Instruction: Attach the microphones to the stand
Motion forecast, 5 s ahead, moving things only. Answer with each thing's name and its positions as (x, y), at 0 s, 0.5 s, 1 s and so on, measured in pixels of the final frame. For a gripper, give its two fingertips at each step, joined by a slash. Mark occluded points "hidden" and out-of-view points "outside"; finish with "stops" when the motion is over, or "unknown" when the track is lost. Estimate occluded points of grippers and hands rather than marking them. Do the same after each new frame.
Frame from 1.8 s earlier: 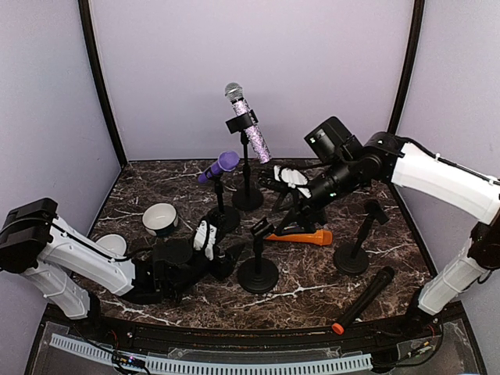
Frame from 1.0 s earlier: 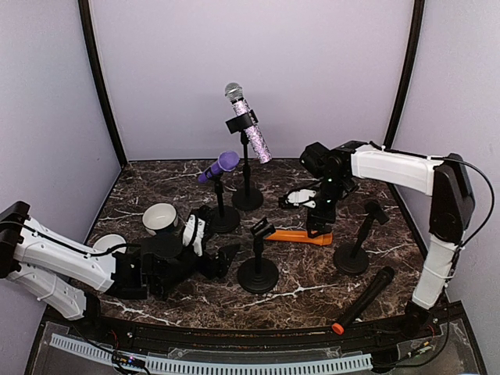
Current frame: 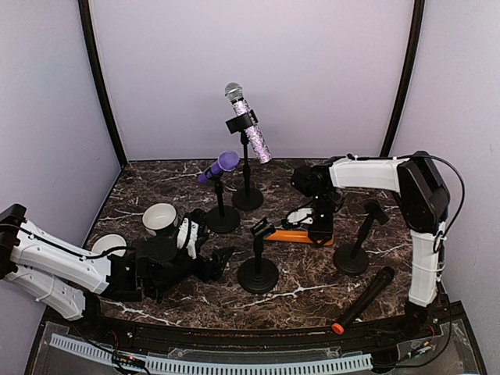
orange microphone: (298, 237) (301, 203) (301, 180) (288, 186) (281, 188) (271, 165) (254, 157) (265, 159) (267, 158) (268, 160) (272, 162)
robot's left gripper: (209, 235)/(233, 249) (212, 207)/(236, 229) (230, 161)/(247, 198) (244, 171)/(245, 202) (247, 174)/(245, 187) (234, 167)/(240, 181) (237, 183)/(247, 192) (256, 186)/(265, 194) (257, 186)/(266, 193) (258, 189)/(268, 197) (244, 185)/(263, 199)
robot's right gripper: (320, 244)/(321, 231) (328, 215)/(330, 200) (320, 195)/(323, 178) (298, 199)/(299, 180) (297, 201)/(296, 181) (315, 162)/(321, 127) (304, 133)/(296, 118) (282, 130)/(274, 122) (277, 131)/(271, 124) (273, 133)/(269, 126) (277, 130)/(275, 125)

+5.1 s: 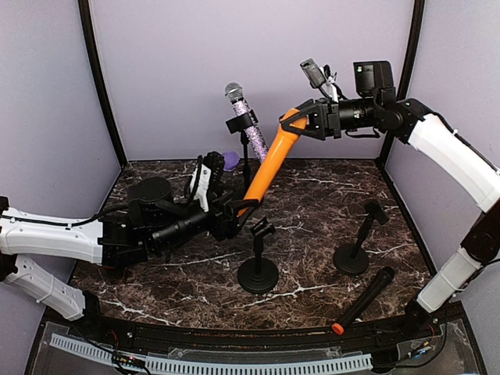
orange microphone: (273, 162) (303, 163) (316, 172) (316, 179) (319, 178) (318, 176) (317, 175) (315, 176) (314, 177) (302, 170) (283, 163)
short black microphone stand: (259, 258) (259, 258) (259, 257) (257, 252) (242, 246) (241, 248) (240, 247) (238, 246) (233, 243) (240, 242) (239, 239)
robot's left gripper: (238, 188)/(257, 202) (242, 224)/(257, 241) (253, 239)/(265, 251) (259, 228)/(263, 234) (251, 222)/(253, 235) (244, 230)/(258, 246) (225, 210)/(248, 219) (220, 218)/(237, 224) (234, 216)/(242, 222) (244, 213)/(251, 219) (237, 211)/(245, 215)
robot's right gripper: (283, 125)/(282, 121) (325, 129)/(324, 131) (333, 142)/(332, 145) (335, 145)/(334, 149) (338, 146)/(337, 149) (337, 144)/(337, 147) (335, 144)/(337, 148) (334, 144)/(336, 148) (333, 144)/(335, 148) (315, 144)/(316, 137) (295, 136)/(295, 126)

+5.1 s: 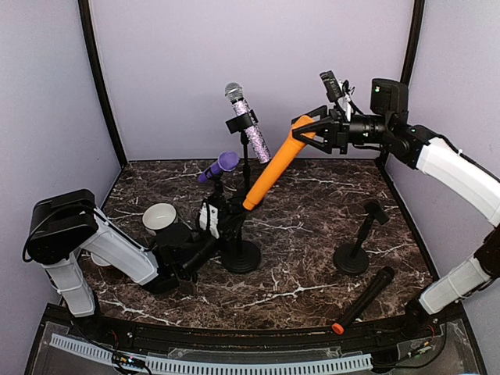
orange microphone: (280, 162) (272, 161) (268, 157) (262, 165) (267, 177) (268, 182) (268, 192) (267, 193) (259, 191) (241, 203) (237, 205)
robot's left gripper: (237, 211)/(245, 215) (234, 210)/(241, 213) (234, 209)/(241, 212) (230, 212)/(237, 214) (226, 212)/(233, 215) (231, 211)/(239, 214) (231, 211)/(238, 214) (233, 213)/(241, 217) (229, 211)/(237, 214) (233, 213)/(241, 217) (234, 214)/(242, 218)
robot's right gripper: (293, 134)/(293, 124) (282, 133)/(283, 123) (280, 126)/(281, 117) (273, 144)/(275, 133) (286, 172)/(287, 156) (286, 172)/(289, 160) (291, 193)/(295, 182) (287, 197)/(288, 178) (274, 196)/(276, 180) (263, 210)/(268, 196) (260, 213)/(266, 200)

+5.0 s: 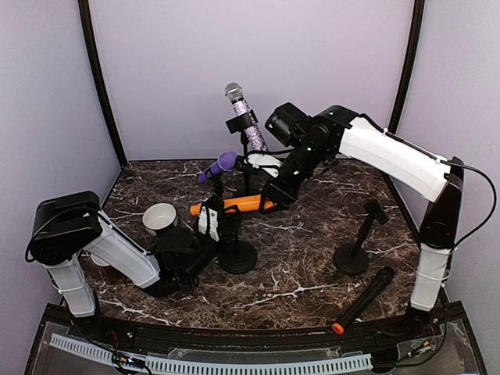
orange microphone: (237, 205) (243, 201) (283, 184) (308, 167) (312, 148) (315, 151) stops
short black microphone stand: (236, 241) (242, 239) (281, 223) (303, 203) (303, 179) stops
tall black microphone stand: (359, 240) (359, 240) (359, 240) (359, 240) (359, 240) (359, 240) (359, 240) (359, 240) (346, 239) (319, 238) (294, 232)
robot's left gripper: (234, 214)/(242, 218) (234, 212)/(251, 220) (234, 208)/(261, 225) (233, 209)/(261, 224) (234, 212)/(261, 228) (237, 212)/(266, 231) (257, 216)/(282, 238) (283, 223)/(301, 245) (283, 221)/(304, 247) (290, 238)/(305, 262) (283, 248)/(293, 267)
robot's right gripper: (260, 213)/(265, 200) (266, 201)/(271, 189) (306, 176)/(313, 166) (336, 161)/(346, 154) (323, 146)/(333, 143) (324, 132)/(340, 128) (363, 161)/(376, 145) (366, 209)/(372, 192) (361, 206)/(361, 203) (321, 193)/(321, 189) (291, 179)/(291, 175)

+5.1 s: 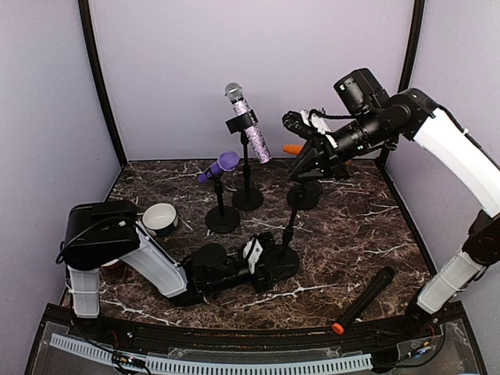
tall black microphone stand: (290, 230) (289, 232) (287, 235) (284, 237) (290, 227) (297, 217) (305, 209) (294, 207) (292, 203) (292, 199) (292, 195)
robot's left gripper: (282, 249)/(293, 267) (274, 244)/(286, 258) (284, 248)/(289, 254) (280, 260)/(283, 264) (287, 251)/(290, 253) (299, 237)/(302, 237) (309, 239)/(311, 240) (295, 238)/(298, 239) (298, 232)/(300, 233) (298, 229)/(300, 230) (295, 221)/(298, 221)
robot's right gripper: (291, 176)/(290, 172) (292, 177)/(291, 173) (292, 177)/(291, 173) (305, 157)/(310, 145) (327, 212)/(330, 205) (300, 218)/(299, 211) (308, 226)/(304, 216) (320, 228)/(317, 221) (306, 214)/(303, 209) (294, 207)/(294, 206) (293, 196)/(297, 192)

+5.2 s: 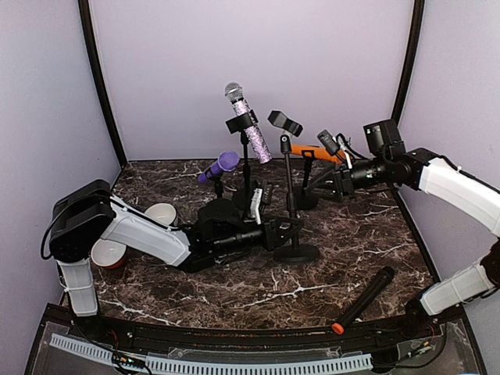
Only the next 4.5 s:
tall black microphone stand: (291, 193) (296, 192) (294, 190) (283, 188) (294, 183) (299, 186) (293, 184) (295, 190) (297, 203) (298, 213)
robot's left gripper: (299, 223)/(302, 224) (306, 223)/(308, 225) (303, 220)/(306, 221) (288, 216)/(292, 217) (305, 211)/(306, 213) (308, 218)/(309, 221) (302, 215)/(305, 217) (289, 203)/(300, 211) (289, 190)/(298, 198) (294, 192)/(296, 194)
robot's right gripper: (306, 192)/(309, 185) (302, 203)/(297, 198) (294, 198)/(294, 198) (291, 194)/(299, 188) (308, 193)/(301, 185) (298, 198)/(294, 195) (290, 194)/(291, 190) (295, 202)/(294, 197) (297, 222)/(295, 217) (298, 232)/(294, 220)

